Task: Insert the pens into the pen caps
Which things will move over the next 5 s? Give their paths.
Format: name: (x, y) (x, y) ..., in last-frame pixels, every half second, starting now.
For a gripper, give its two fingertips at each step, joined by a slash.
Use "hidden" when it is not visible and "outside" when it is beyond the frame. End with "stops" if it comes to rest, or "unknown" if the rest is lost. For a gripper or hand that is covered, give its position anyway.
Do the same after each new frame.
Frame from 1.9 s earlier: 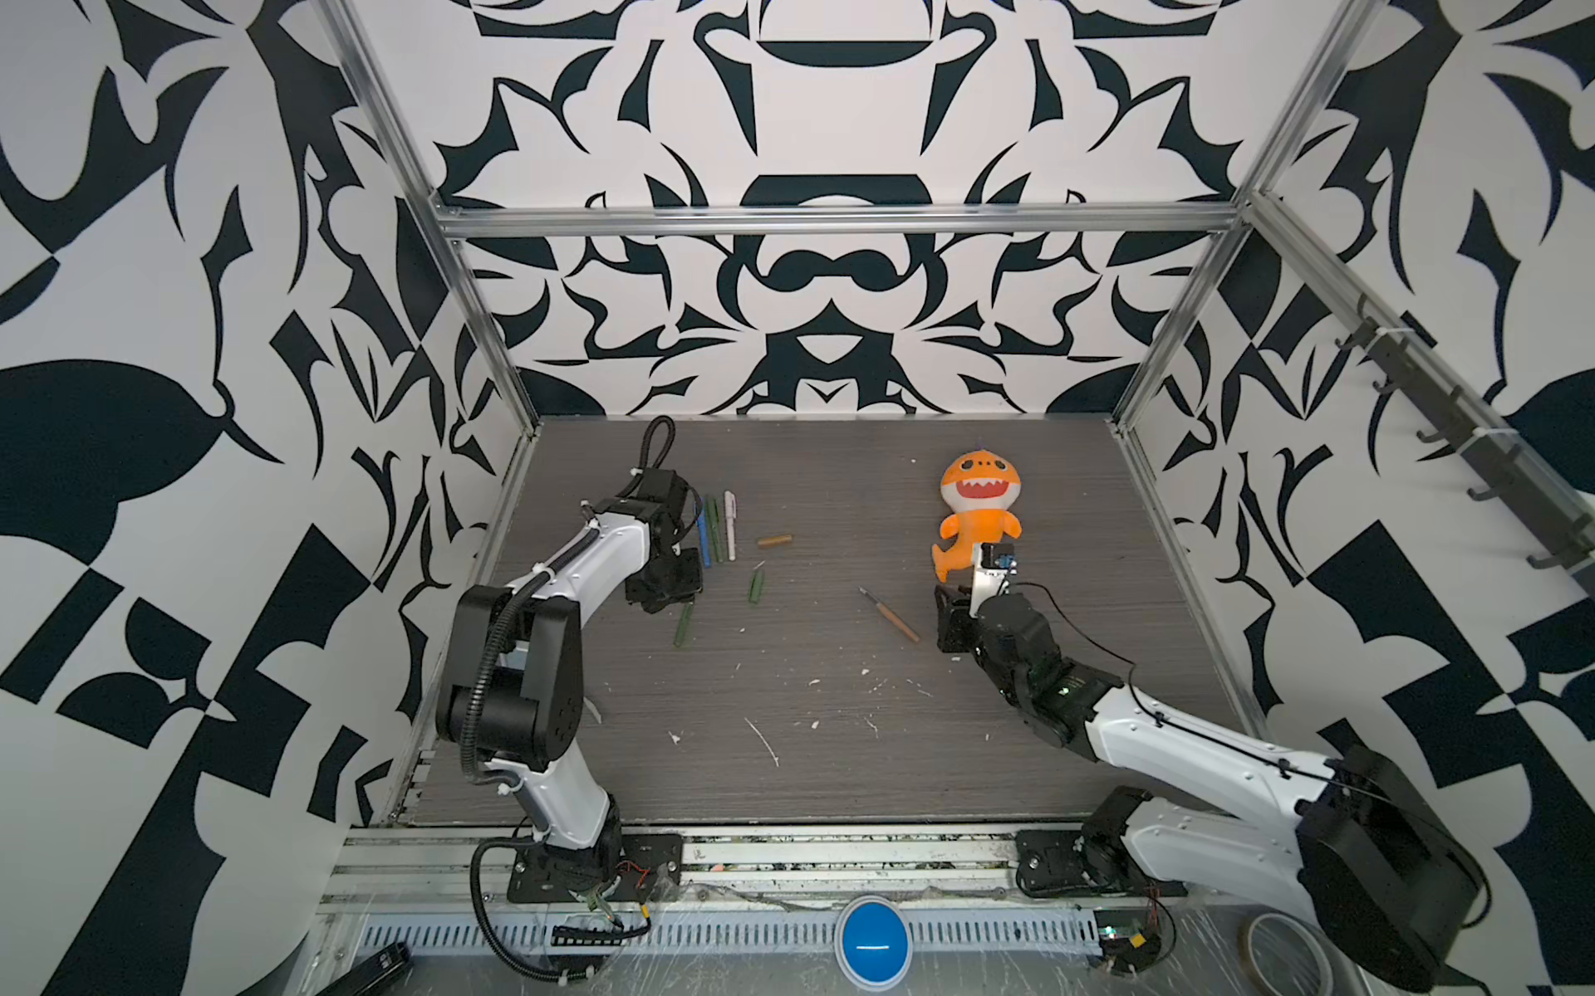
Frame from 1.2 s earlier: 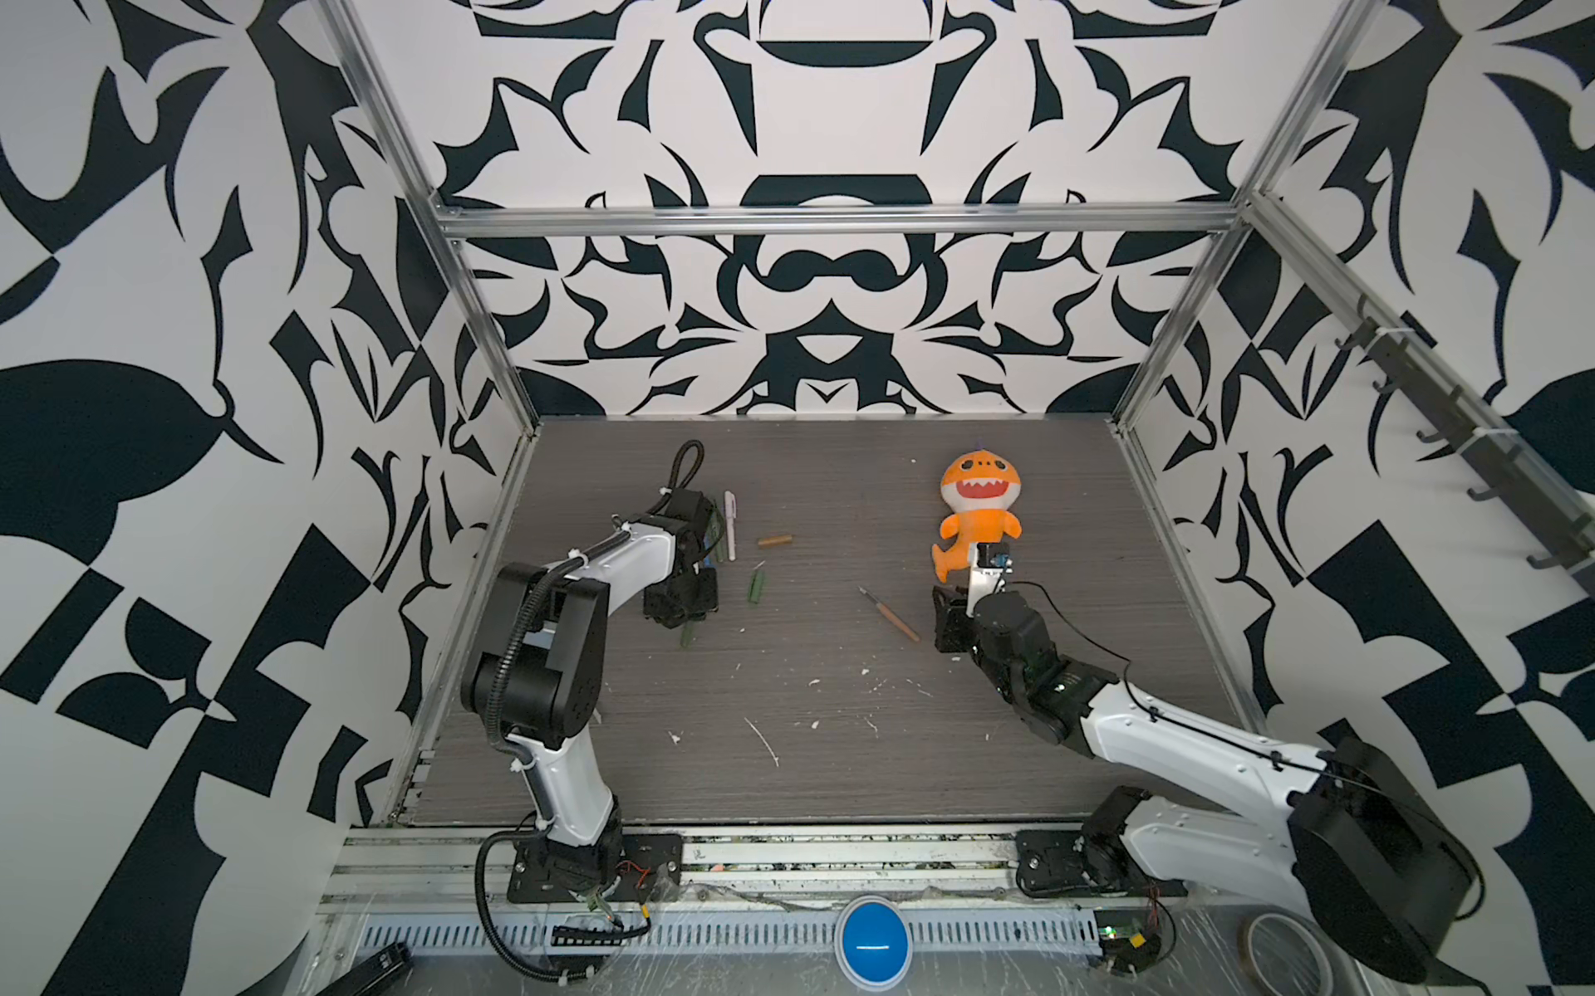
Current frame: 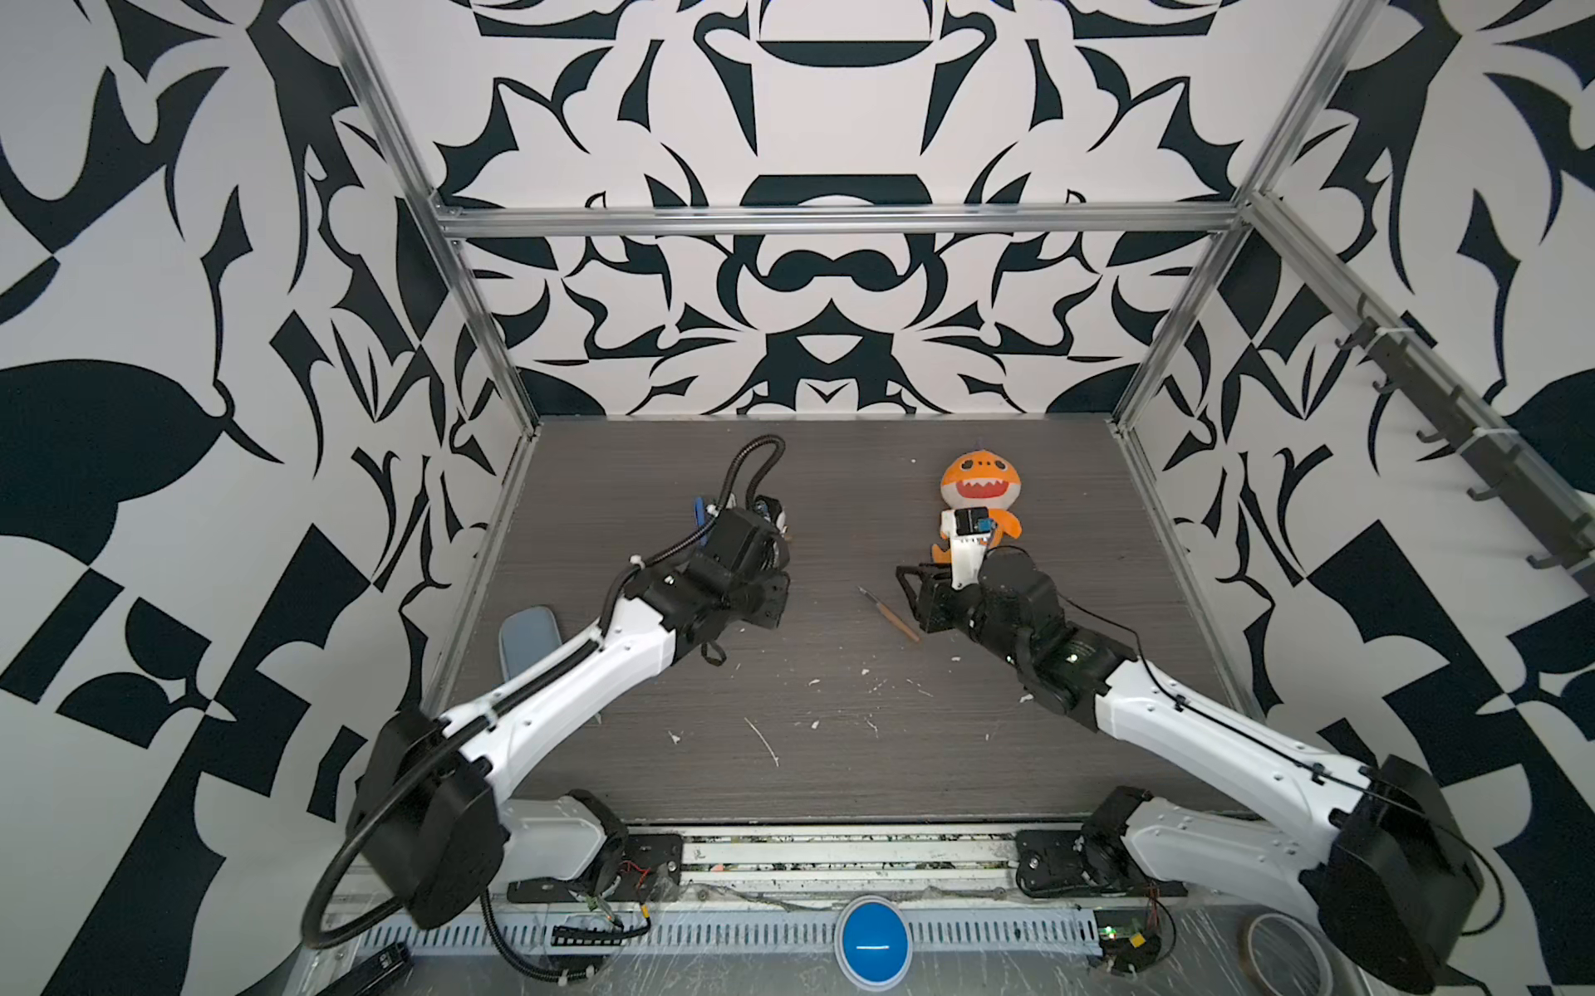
green pen: hidden (807, 580) (807, 580) (802, 585) (802, 585) (799, 583) (761, 578) (700, 573) (677, 582) stops
robot's left gripper: (764, 581)/(770, 583) (802, 607)/(807, 610) (804, 611)/(809, 615) (797, 615)/(812, 626) (802, 622)/(810, 628) (799, 618)/(805, 622) (775, 611)/(781, 614) (701, 609)/(709, 609) stops
robot's right gripper: (897, 571)/(918, 568) (839, 573)/(861, 567) (800, 587)/(810, 583) (797, 581)/(802, 580) (793, 577)/(797, 576) (789, 577)/(792, 576) (791, 575)/(806, 570) (778, 564)/(795, 562) (743, 576)/(763, 574) stops

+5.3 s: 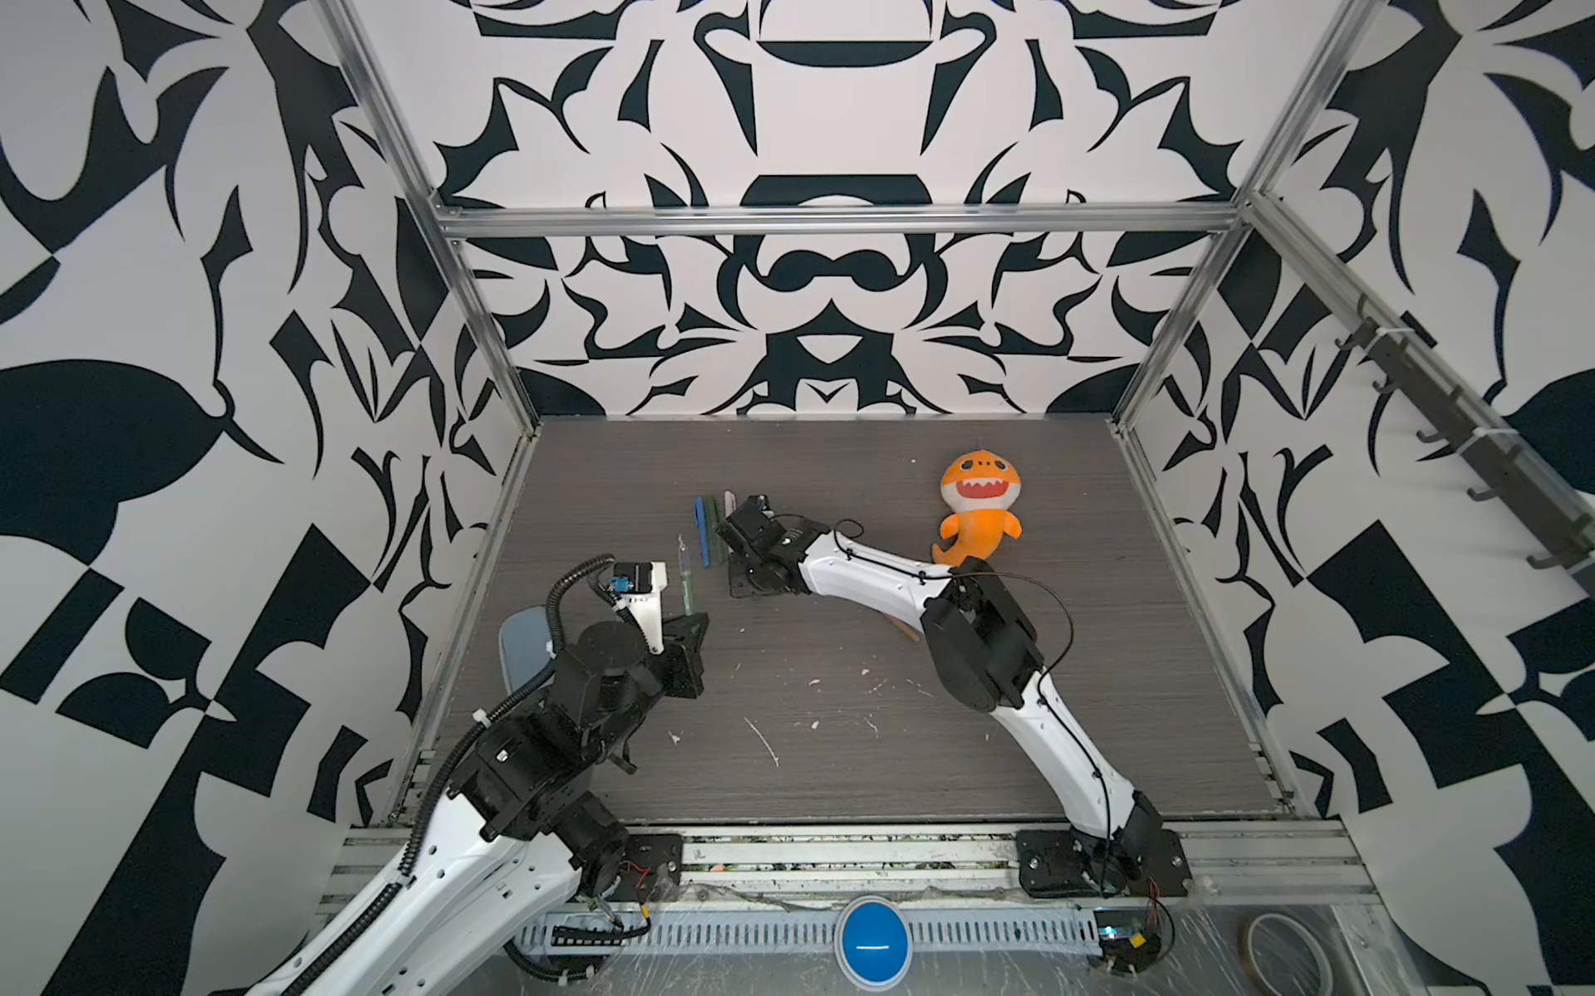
green pen: (685, 583) (704, 585) (752, 597) (799, 611) (817, 612) (821, 607) (822, 604) (822, 601) (824, 592) (830, 568) (835, 555)
robot's left gripper: (699, 618)/(706, 618) (707, 614)/(715, 615) (765, 625)/(771, 627) (810, 641)/(815, 645) (822, 648)/(827, 652) (826, 647)/(830, 651) (826, 642)/(831, 646) (825, 637)/(830, 640) (827, 634)/(832, 637) (833, 611)/(839, 615) (837, 587)/(843, 592)
robot's right gripper: (746, 578)/(753, 577) (750, 583)/(757, 582) (808, 558)/(815, 557) (871, 519)/(877, 519) (841, 528)/(846, 528) (833, 524)/(837, 524) (827, 528)/(832, 527) (823, 535)/(827, 535) (827, 544)/(831, 543) (832, 537)/(837, 535) (856, 572)/(871, 565)

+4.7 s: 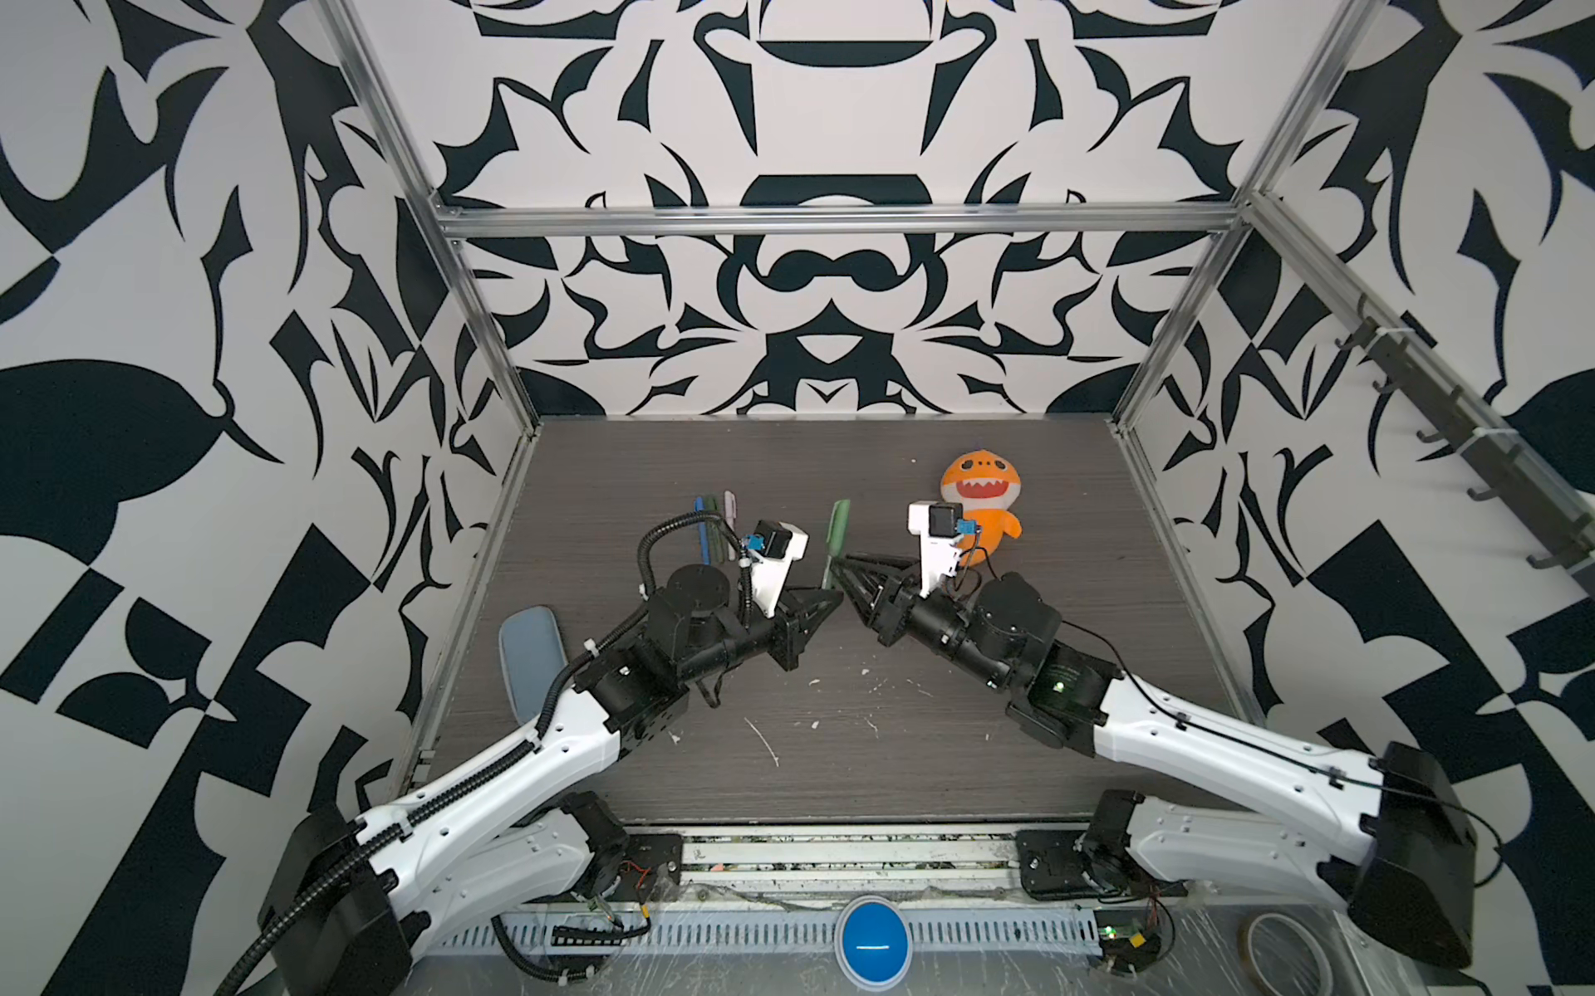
green pen: (832, 555) (837, 555) (837, 563) (838, 565) (840, 566) (843, 568) (849, 570) (850, 568) (850, 563) (834, 551) (793, 522)
green pen cap: (837, 523) (845, 525) (842, 538) (845, 540) (845, 540) (848, 541) (856, 545) (857, 543) (860, 539) (838, 525) (791, 495)
robot's left gripper: (836, 593)/(842, 597) (837, 588)/(842, 593) (838, 592)/(843, 598) (840, 595)/(845, 601) (843, 597)/(848, 603) (843, 598)/(848, 603) (849, 598)/(854, 603) (847, 597)/(852, 601) (849, 591)/(853, 596) (849, 594)/(854, 598) (806, 542)/(811, 546)
robot's right gripper: (835, 560)/(847, 555) (870, 572)/(883, 566) (847, 521)/(867, 509) (849, 512)/(863, 505) (845, 514)/(851, 511) (848, 519)/(853, 516) (858, 523)/(863, 520) (860, 525)/(864, 523) (860, 524)/(864, 522) (859, 526)/(864, 524) (865, 539)/(884, 525)

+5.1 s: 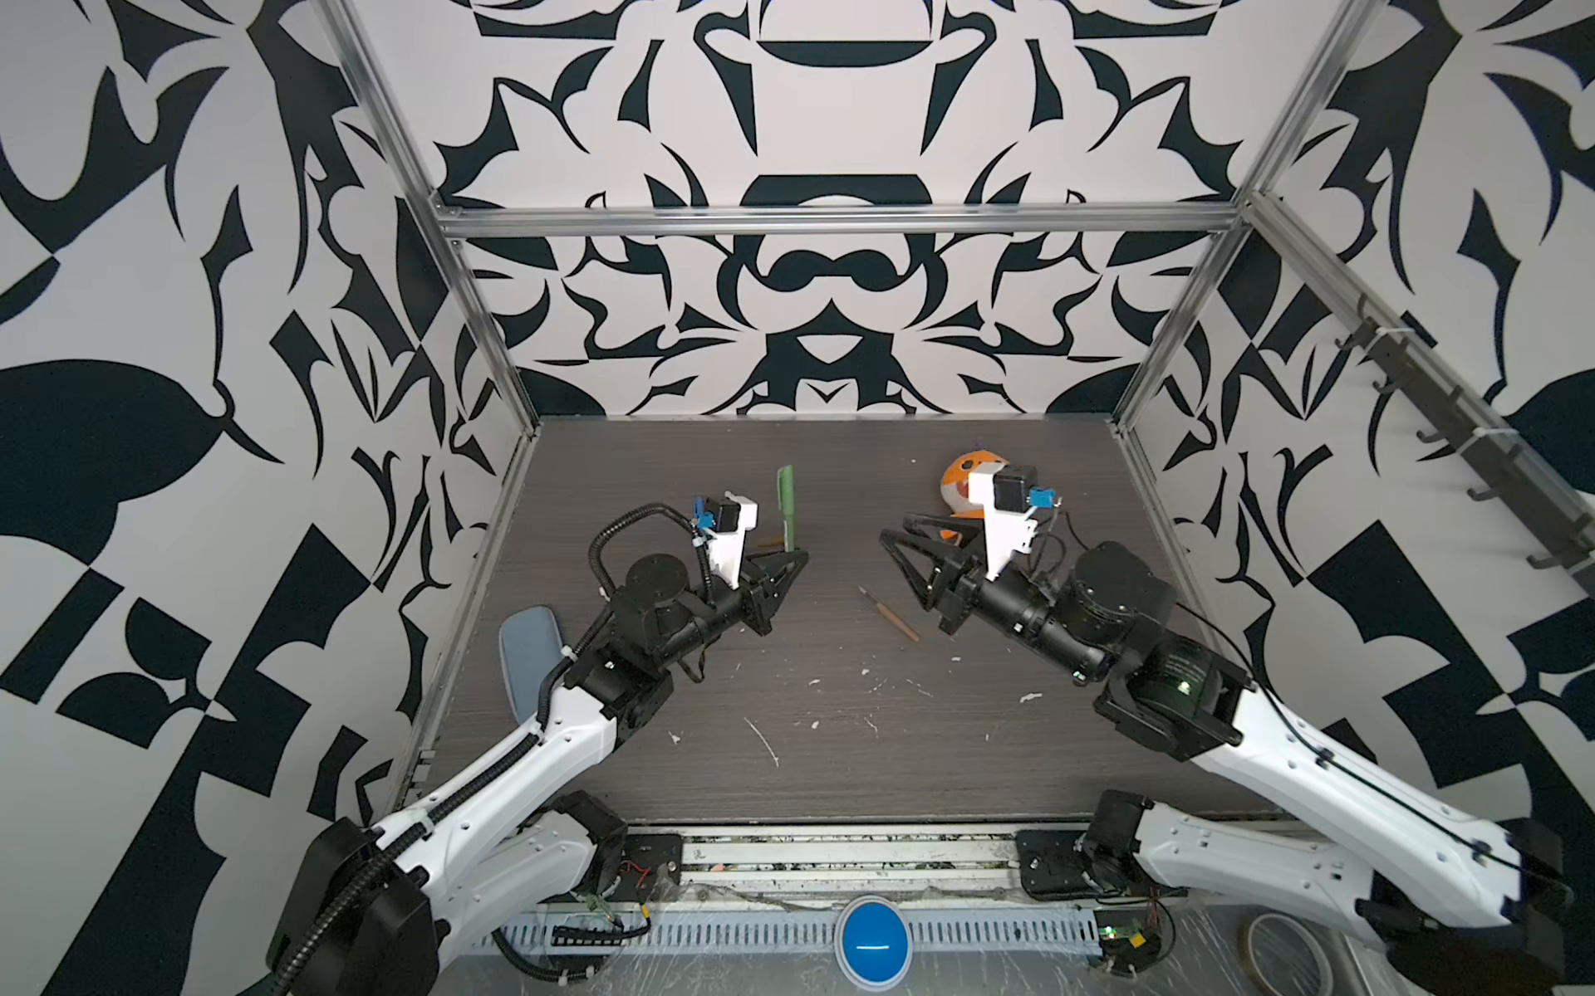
green pen: (788, 518) (698, 473) (641, 473) hidden (683, 535) (685, 535) (685, 538) (685, 538) hidden (685, 538) hidden
green pen cap: (785, 491) (693, 447) (635, 453) hidden hidden hidden hidden hidden hidden (680, 518) hidden
orange pen cap: (775, 540) (775, 540) (775, 540) (775, 540) (775, 540) (775, 540) (775, 540) (775, 545) (780, 563) (813, 599) (815, 610)
robot's left gripper: (799, 550)/(805, 553) (701, 503)/(708, 502) (671, 512)/(677, 510) (685, 564)/(691, 562) (687, 561)/(694, 559) (682, 551)/(700, 546) (775, 506)/(795, 505) (775, 526)/(796, 527) (782, 556)/(803, 557) (814, 595)/(833, 597) (809, 523)/(838, 530)
robot's right gripper: (878, 534)/(897, 520) (885, 593)/(906, 586) (911, 596)/(932, 591) (914, 592)/(935, 588) (912, 593)/(933, 590) (911, 595)/(932, 591) (910, 596)/(935, 592) (905, 596)/(933, 591) (903, 597)/(931, 592) (903, 598)/(929, 593) (872, 581)/(899, 571)

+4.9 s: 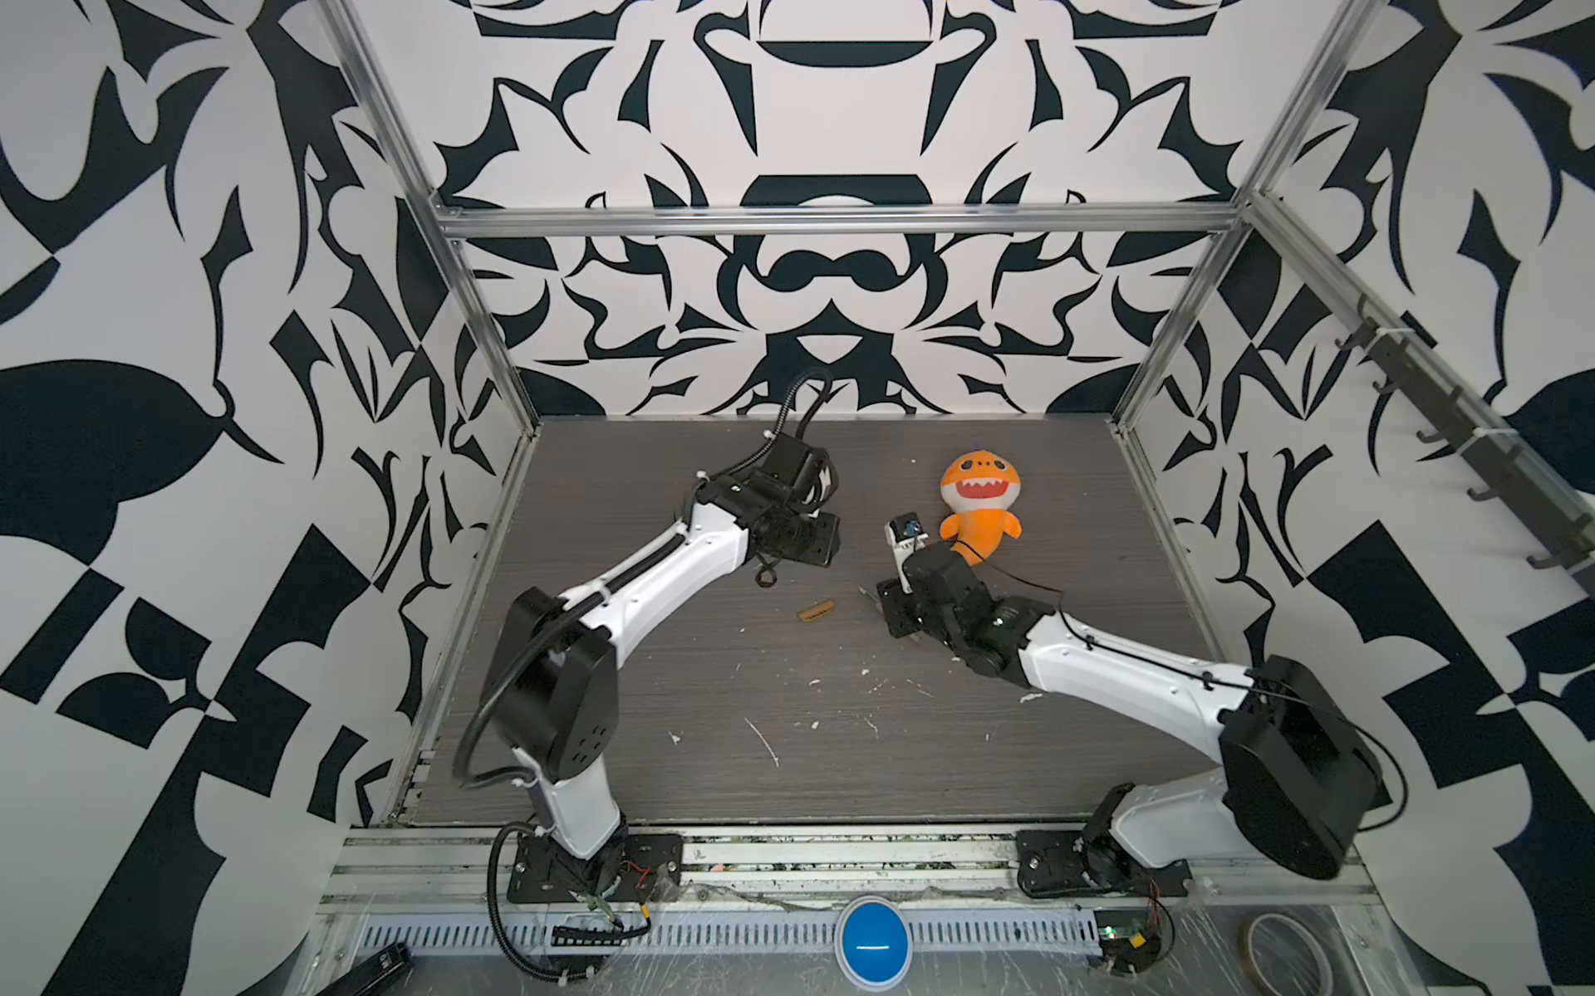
orange pen: (892, 618) (892, 618) (892, 618) (895, 620) (887, 575) (880, 530) (860, 535) (854, 527) (811, 503) (781, 487) (773, 485)
robot's left gripper: (811, 541)/(838, 546) (779, 518)/(815, 529) (780, 515)/(817, 526) (790, 520)/(827, 532) (815, 539)/(844, 553) (857, 557)/(873, 572) (865, 567)/(874, 575) (867, 569)/(871, 572) (812, 527)/(818, 530) (791, 514)/(797, 517) (784, 511)/(792, 514)
robot's right gripper: (879, 587)/(906, 578) (862, 600)/(882, 586) (876, 609)/(886, 602) (880, 609)/(885, 606) (879, 560)/(885, 558) (874, 524)/(879, 522) (855, 532)/(860, 530) (849, 534)/(860, 529) (870, 536)/(893, 529) (858, 576)/(883, 571) (839, 586)/(868, 579)

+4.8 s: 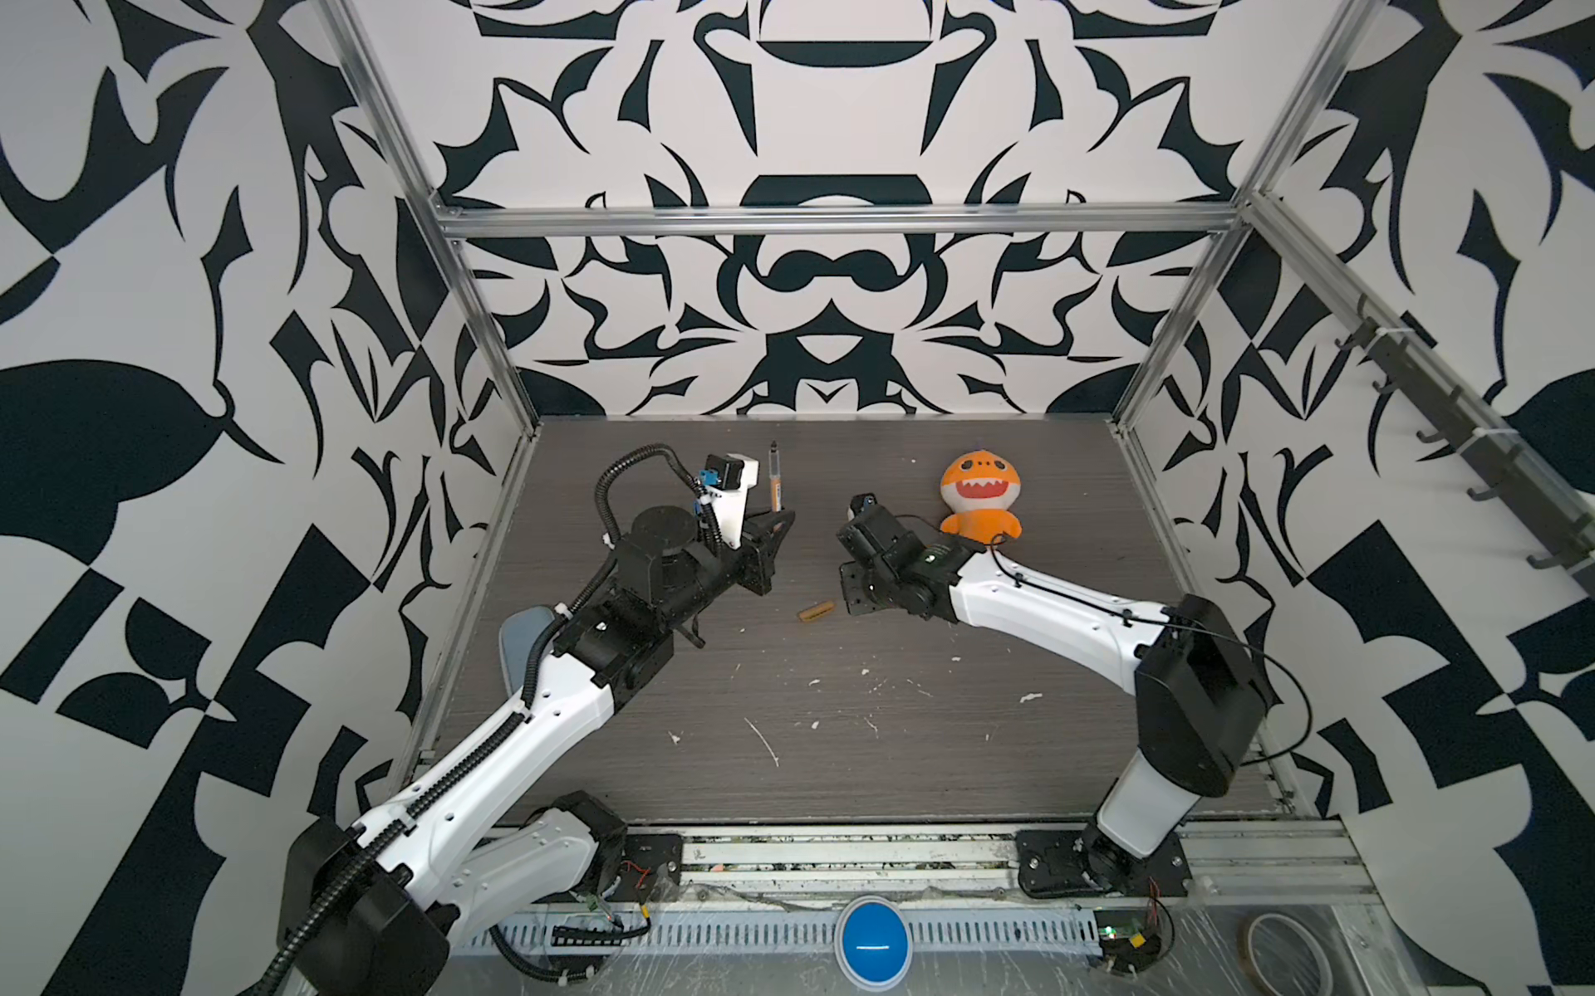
robot's right gripper: (848, 585)/(875, 579) (820, 581)/(850, 572) (808, 605)/(837, 594) (826, 631)/(857, 618) (839, 627)/(868, 615) (830, 617)/(857, 606) (843, 614)/(870, 602) (846, 597)/(872, 586) (844, 586)/(859, 580) (828, 580)/(844, 579) (828, 587)/(840, 587)

